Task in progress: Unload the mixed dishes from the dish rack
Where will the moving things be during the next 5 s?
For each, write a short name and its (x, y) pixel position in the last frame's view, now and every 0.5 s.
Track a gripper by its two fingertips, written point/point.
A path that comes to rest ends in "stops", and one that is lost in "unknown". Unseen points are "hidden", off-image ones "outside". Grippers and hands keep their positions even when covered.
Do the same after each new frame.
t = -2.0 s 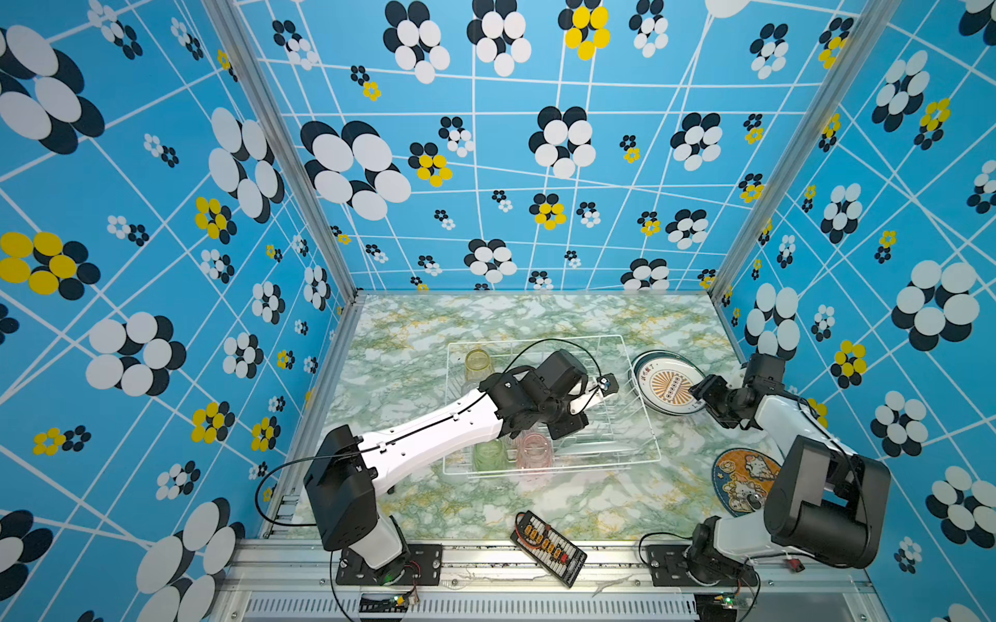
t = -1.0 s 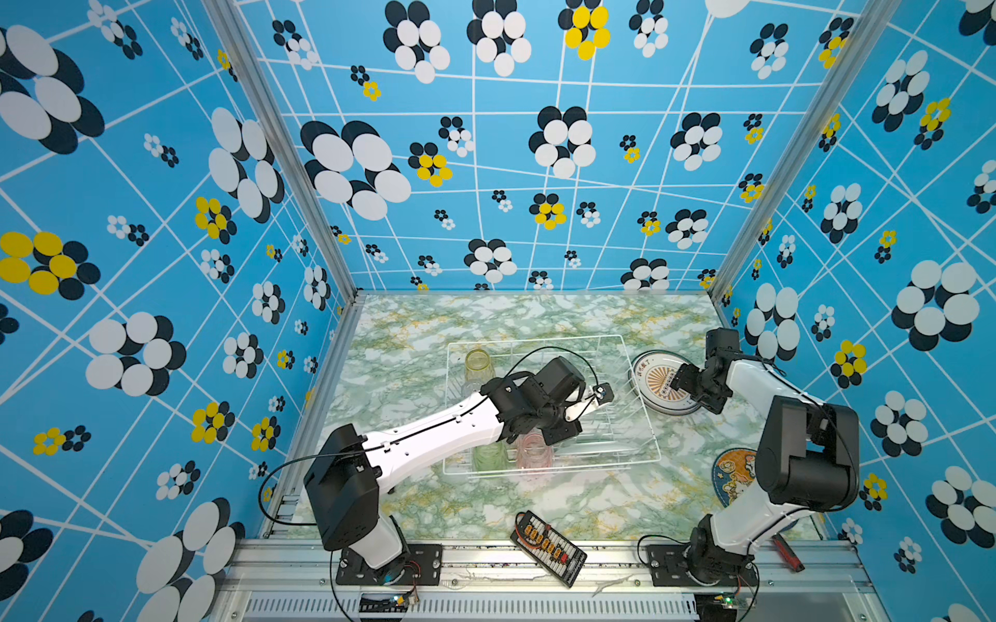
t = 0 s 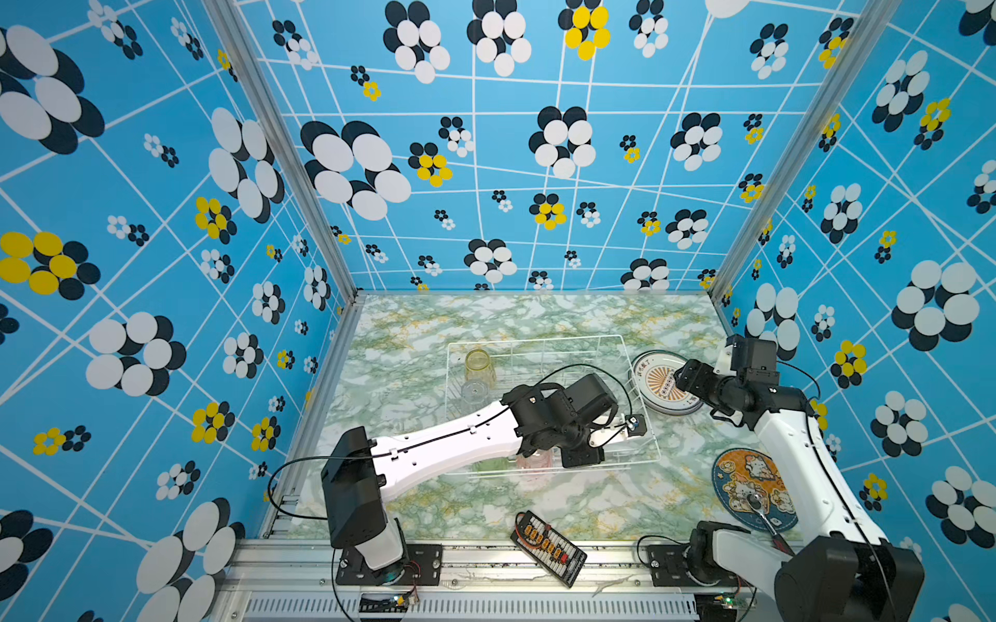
white plate with dark rim: (591, 448) (591, 448) (591, 448) (591, 448) (578, 380) (596, 357) (617, 355) (645, 342) (665, 358) (679, 377) (676, 379)
robot's left gripper: (596, 434)/(600, 456) (600, 437)/(603, 455) (596, 431)/(597, 436) (598, 428)/(598, 431) (592, 386)/(593, 389) (574, 349)/(576, 349) (591, 349)/(592, 349) (570, 351)/(580, 353) (499, 346)/(514, 351) (491, 351)/(506, 356) (488, 349)/(503, 354)
robot's right gripper: (678, 373)/(707, 387) (680, 375)/(710, 390) (679, 380)/(709, 394) (677, 381)/(707, 395) (673, 375)/(699, 388) (642, 365)/(651, 368) (642, 364)/(643, 364) (657, 355)/(657, 355) (707, 375)/(708, 375) (702, 387)/(703, 388) (699, 388)/(703, 393)

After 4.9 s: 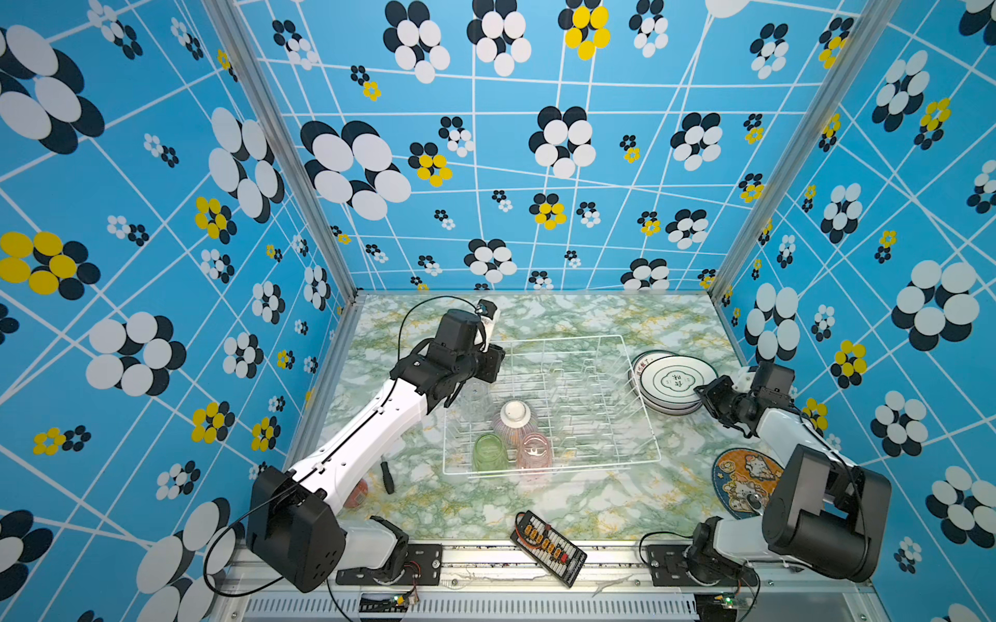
white wire dish rack: (548, 404) (548, 404) (548, 404) (548, 404) (548, 404) (548, 404) (545, 398) (546, 392) (548, 386) stops
pink translucent cup: (534, 449) (534, 449) (534, 449) (534, 449) (534, 449) (534, 449) (531, 442) (532, 435) (534, 427) stops
green translucent cup: (490, 451) (490, 451) (490, 451) (490, 451) (490, 451) (490, 451) (488, 444) (489, 436) (491, 429) stops
clear cup: (475, 400) (475, 400) (475, 400) (475, 400) (475, 400) (475, 400) (475, 392) (476, 386) (479, 380) stops
yellow translucent cup: hidden hidden hidden (479, 367) (479, 367) (479, 367) (481, 360) (482, 354) (484, 348) stops
small ribbed bowl: (515, 418) (515, 418) (515, 418) (515, 418) (515, 418) (515, 418) (514, 411) (515, 404) (517, 397) (518, 392) hidden
robot's left gripper: (489, 349)/(504, 354) (488, 353)/(503, 358) (483, 356)/(498, 361) (453, 362)/(463, 364) (441, 390)/(452, 390) (446, 396)/(449, 396) (447, 388)/(450, 388) (453, 373)/(456, 373) (455, 372)/(466, 372) (449, 362)/(464, 362) (485, 376)/(504, 386)
robot's right gripper: (699, 386)/(703, 391) (700, 389)/(709, 399) (688, 386)/(705, 400) (681, 371)/(700, 381) (642, 389)/(656, 393) (632, 392)/(641, 394) (635, 391)/(635, 391) (637, 379)/(637, 380) (637, 371)/(637, 371) (629, 364)/(650, 370) (639, 358)/(664, 364)

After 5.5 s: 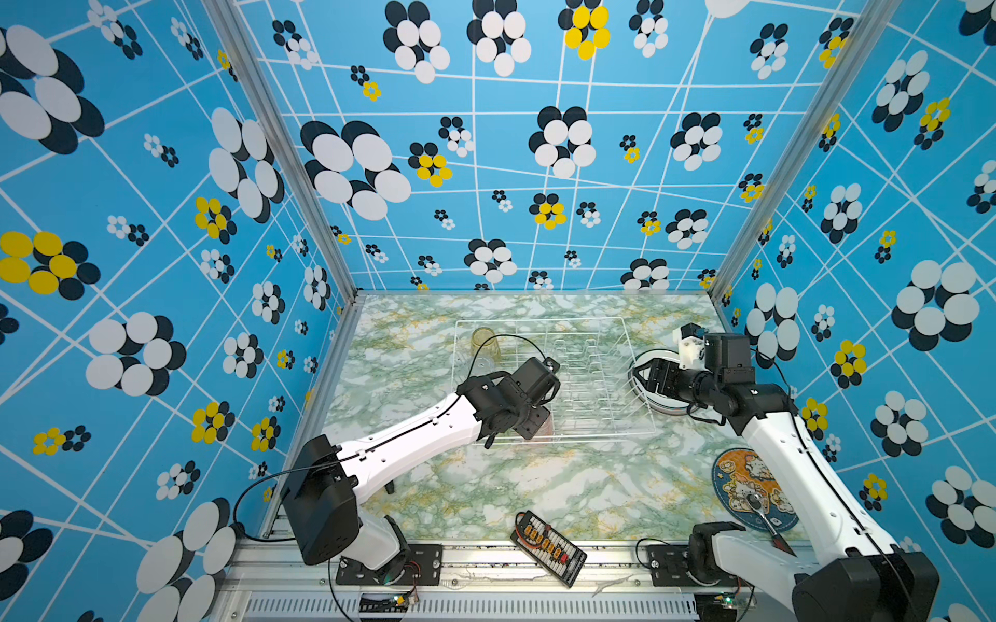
pink translucent cup: (535, 421) (535, 421) (535, 421) (535, 421) (535, 421) (535, 421) (535, 418) (535, 413) (546, 397) (561, 378) (568, 369)
robot's left gripper: (518, 401)/(537, 417) (529, 410)/(554, 430) (531, 401)/(556, 420) (531, 400)/(556, 420) (525, 406)/(550, 426) (525, 410)/(550, 429) (526, 410)/(549, 427) (522, 403)/(546, 417) (532, 380)/(552, 385) (549, 360)/(562, 359) (559, 355)/(567, 352)
robot's right gripper: (636, 371)/(661, 377) (632, 375)/(657, 381) (630, 375)/(655, 382) (628, 374)/(653, 381) (628, 375)/(653, 382) (627, 375)/(653, 382) (627, 376)/(652, 383) (623, 376)/(646, 383) (604, 381)/(611, 384) (585, 385)/(587, 385) (578, 371)/(578, 371)

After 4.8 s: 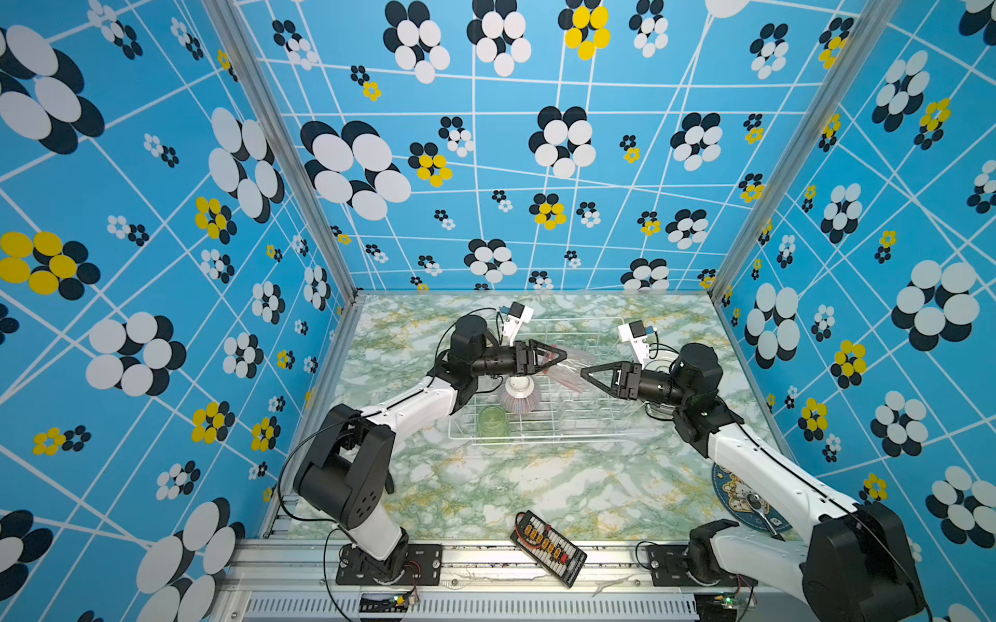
pink translucent cup: (566, 370) (570, 369) (589, 394) (607, 420) hidden (629, 469) stops
robot's left gripper: (557, 359)/(566, 356) (559, 353)/(567, 348) (513, 344)/(540, 352) (489, 372)/(526, 393) (469, 381)/(506, 403) (464, 384)/(502, 405) (465, 392)/(502, 413) (465, 403)/(502, 423) (475, 412)/(510, 431) (484, 415)/(509, 429) (479, 398)/(505, 405)
robot's right gripper: (581, 374)/(582, 373) (575, 368)/(575, 368) (603, 371)/(604, 370) (615, 470)/(616, 469) (612, 482)/(613, 482) (611, 477)/(611, 477) (609, 478)/(615, 475) (599, 464)/(621, 455) (594, 454)/(618, 444) (592, 450)/(617, 440) (565, 433)/(585, 424)

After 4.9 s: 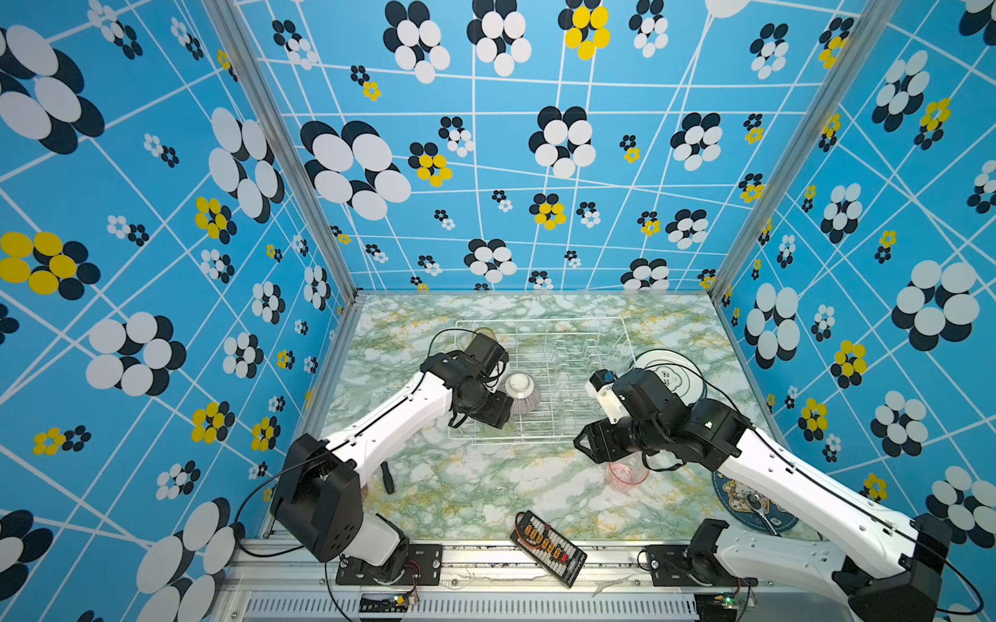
green translucent cup: (493, 417) (518, 392) (534, 374) (538, 371) (548, 380) (556, 387) hidden (585, 470) stops
robot's left gripper: (480, 408)/(507, 418) (499, 377)/(517, 377) (519, 364)/(527, 361) (531, 364)/(536, 361) (524, 372)/(536, 368) (475, 366)/(505, 367) (455, 369)/(495, 378) (453, 369)/(493, 380) (457, 372)/(497, 385) (457, 371)/(495, 386) (459, 359)/(496, 367)
robot's right gripper: (575, 441)/(598, 432) (562, 405)/(571, 403) (552, 387)/(557, 383) (542, 368)/(543, 367) (544, 372)/(545, 372) (552, 440)/(553, 439) (565, 476)/(566, 475) (570, 483)/(571, 482) (569, 485)/(572, 482) (562, 474)/(578, 457) (566, 449)/(587, 430)

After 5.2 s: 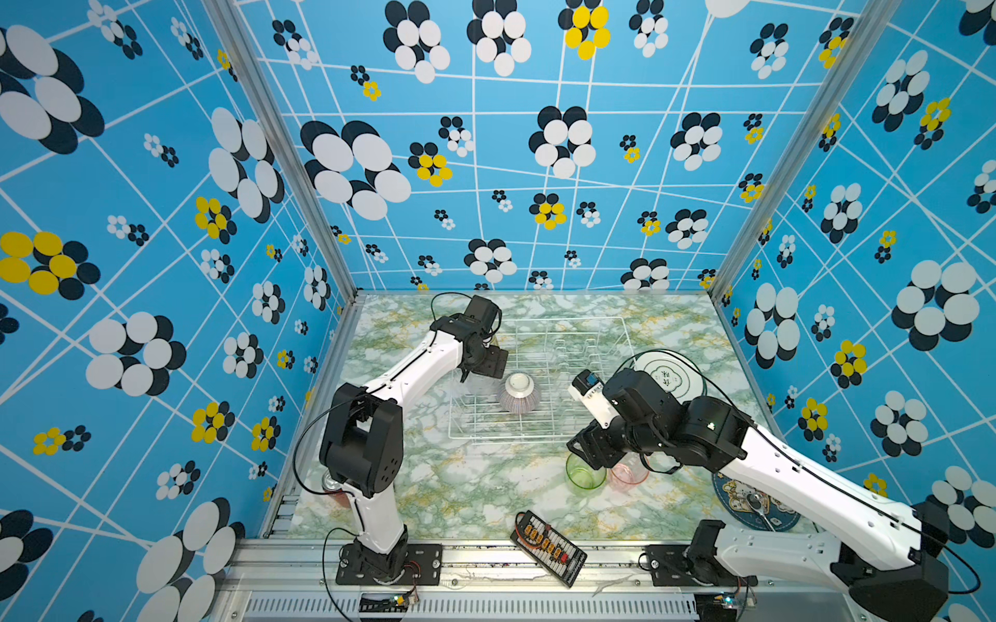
clear cup: (481, 375) (481, 375) (481, 375) (496, 364) (511, 353) (526, 348) (531, 347) (531, 348) (526, 399) (529, 449) (537, 477)
robot's left gripper: (465, 362)/(499, 369) (465, 366)/(496, 373) (472, 365)/(496, 371) (471, 357)/(496, 358) (499, 353)/(511, 346) (509, 347)/(515, 339) (517, 349)/(522, 342) (517, 353)/(524, 344) (479, 342)/(501, 340) (458, 356)/(486, 353) (456, 356)/(485, 353)
robot's right gripper: (568, 444)/(590, 425) (570, 441)/(592, 423) (568, 439)/(590, 421) (544, 418)/(560, 408) (541, 393)/(549, 386) (540, 375)/(546, 370) (531, 352)/(534, 350) (528, 352)/(529, 351) (527, 393)/(528, 391) (533, 486)/(534, 483) (536, 492)/(537, 489)

